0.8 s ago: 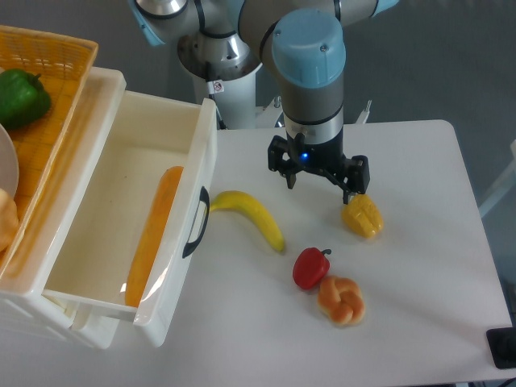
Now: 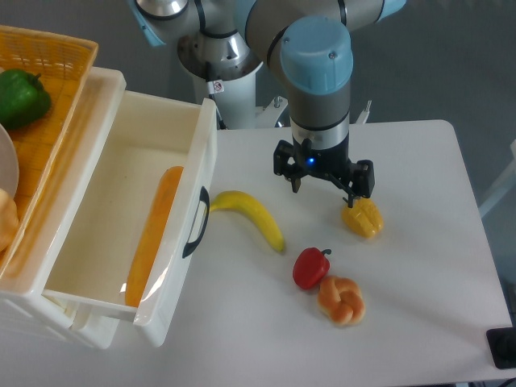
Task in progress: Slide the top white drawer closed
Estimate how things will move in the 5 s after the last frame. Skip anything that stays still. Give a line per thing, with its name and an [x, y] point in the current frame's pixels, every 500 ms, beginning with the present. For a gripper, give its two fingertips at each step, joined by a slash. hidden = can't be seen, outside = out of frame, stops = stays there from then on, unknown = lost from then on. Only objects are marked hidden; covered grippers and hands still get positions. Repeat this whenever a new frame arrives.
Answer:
white drawer with black handle: [135, 211] [135, 211] [135, 211] [135, 211] [135, 211] [135, 211] [135, 211] [133, 211] [128, 210] [122, 208] [112, 206]
long orange baguette: [153, 236] [153, 236] [153, 236] [153, 236] [153, 236] [153, 236] [153, 236] [151, 236] [144, 234] [135, 231] [120, 229]
gripper: [349, 203]/[298, 189] [346, 210]/[296, 196] [340, 223]/[292, 213] [323, 235]/[276, 230] [291, 253]/[245, 246] [279, 253]/[234, 245] [268, 254]/[223, 245] [261, 253]/[216, 243] [257, 248]/[212, 238] [248, 245]/[203, 234] [235, 244]/[189, 232]

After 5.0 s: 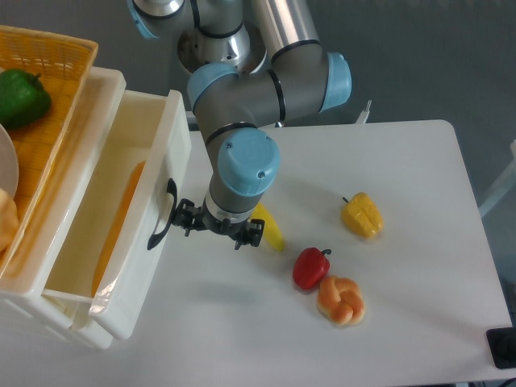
white drawer with black handle: [112, 206] [103, 203] [95, 201] [89, 200] [87, 199] stops
long orange baguette: [120, 229] [107, 226] hidden hidden hidden hidden hidden hidden hidden hidden hidden
gripper: [235, 244]/[189, 232] [222, 244]/[176, 231] [209, 244]/[163, 230] [202, 244]/[156, 229] [199, 244]/[153, 229] [196, 244]/[150, 229] [195, 244]/[149, 228] [194, 243]/[148, 228] [202, 246]/[155, 231] [273, 246]/[228, 227] [350, 229]/[306, 206]

